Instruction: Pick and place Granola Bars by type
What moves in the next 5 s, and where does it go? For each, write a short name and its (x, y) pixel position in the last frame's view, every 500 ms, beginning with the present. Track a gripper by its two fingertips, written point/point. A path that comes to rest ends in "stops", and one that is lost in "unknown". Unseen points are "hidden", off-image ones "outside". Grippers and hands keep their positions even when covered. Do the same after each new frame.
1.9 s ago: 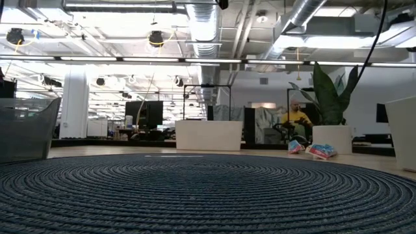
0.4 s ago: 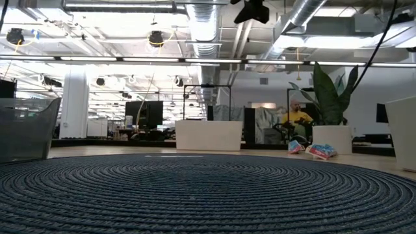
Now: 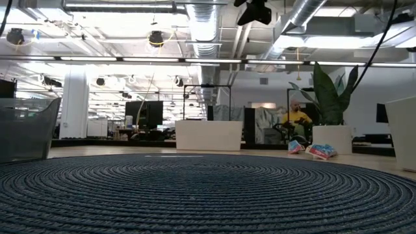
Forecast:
blue and red granola bar: (321, 151) (321, 151) (321, 151) (321, 151) (321, 151) (327, 151) (329, 152) (333, 153) (302, 121) (246, 68) (190, 14)
robot's left gripper: outside outside outside (123, 22)/(125, 11) (103, 27)/(102, 16) (100, 27)/(98, 15) (99, 25)/(96, 13) (98, 24)/(95, 13) (98, 24)/(95, 12) (101, 27)/(99, 16) (106, 34)/(108, 25)
robot's right gripper: (237, 7)/(239, 24) (272, 32)/(273, 44) (295, 96)/(301, 102) (299, 127)/(314, 128) (302, 134)/(324, 132) (307, 149)/(332, 148) (314, 149)/(340, 147) (321, 146)/(343, 143) (326, 159)/(347, 157) (293, 141)/(298, 141) (196, 19)/(197, 23)

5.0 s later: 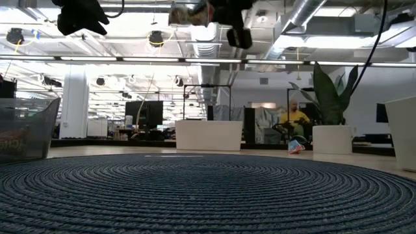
blue and red granola bar: (190, 14) hidden hidden hidden hidden hidden hidden hidden hidden hidden (8, 149)
robot's left gripper: (106, 34)/(108, 25) (149, 4)/outside outside outside outside outside outside outside outside outside outside
robot's right gripper: (196, 19)/(197, 23) outside outside outside outside outside outside outside outside/(196, 2) stops

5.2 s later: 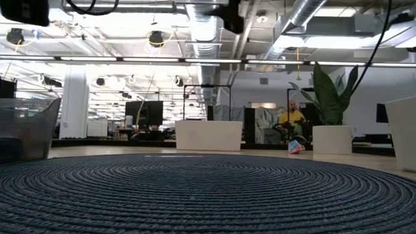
blue and red granola bar: (296, 148) (296, 148) (296, 148) (296, 148) (295, 148) (278, 118) (236, 45) hidden hidden hidden hidden
robot's right gripper: outside/(203, 11) (261, 77)/(276, 77) (281, 124)/(300, 123) (281, 142)/(302, 141) (286, 153)/(298, 151) (286, 142)/(289, 142) (231, 53)/(233, 55) outside outside outside outside

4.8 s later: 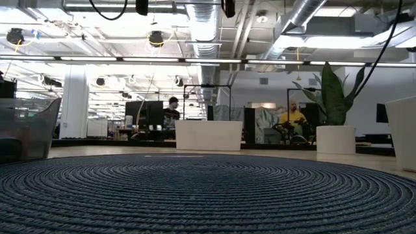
robot's right gripper: outside outside outside outside outside outside/(232, 9) outside/(235, 9) outside/(237, 12) outside outside outside/(312, 0)

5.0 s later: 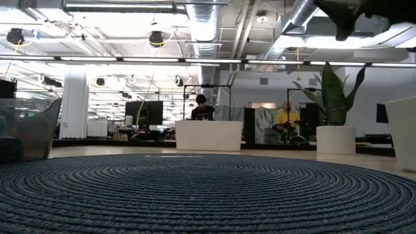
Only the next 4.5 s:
robot's left gripper: outside outside outside outside outside outside (59, 29)/(20, 6) (67, 34)/(32, 12) stops
robot's right gripper: outside/(312, 0) outside/(323, 19) (339, 50)/(321, 69) (341, 66)/(323, 79) stops

